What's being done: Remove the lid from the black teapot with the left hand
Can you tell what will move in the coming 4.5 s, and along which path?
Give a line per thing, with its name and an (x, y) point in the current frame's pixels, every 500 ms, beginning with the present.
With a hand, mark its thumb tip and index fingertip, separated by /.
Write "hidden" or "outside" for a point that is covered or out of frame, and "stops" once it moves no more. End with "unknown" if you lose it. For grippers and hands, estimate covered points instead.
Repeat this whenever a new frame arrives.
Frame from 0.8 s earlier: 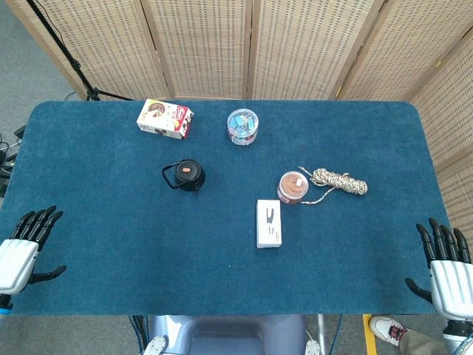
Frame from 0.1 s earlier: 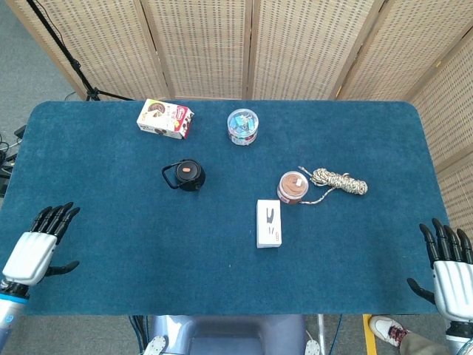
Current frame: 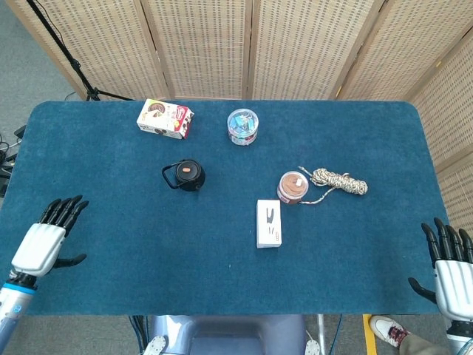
black teapot lid: (187, 170) (187, 170) (187, 170) (187, 170) (187, 170) (187, 170) (187, 169) (184, 169) (165, 188) (155, 205)
left robot hand: (85, 256)/(88, 202) (137, 205)/(145, 171) (165, 181)/(171, 159) (178, 179)/(181, 159) (183, 181)/(185, 163) (185, 179)/(187, 166) (185, 176)/(187, 166) (181, 173)/(184, 164) (163, 193)/(165, 184) (152, 209)/(154, 201)
right robot hand: (410, 279)/(423, 224) (418, 273)/(434, 219) (427, 270)/(449, 215) (434, 268)/(457, 214) (436, 267)/(460, 213) (436, 267)/(462, 213) (436, 267)/(462, 213) (435, 267)/(460, 214) (433, 269)/(457, 214) (431, 270)/(454, 215)

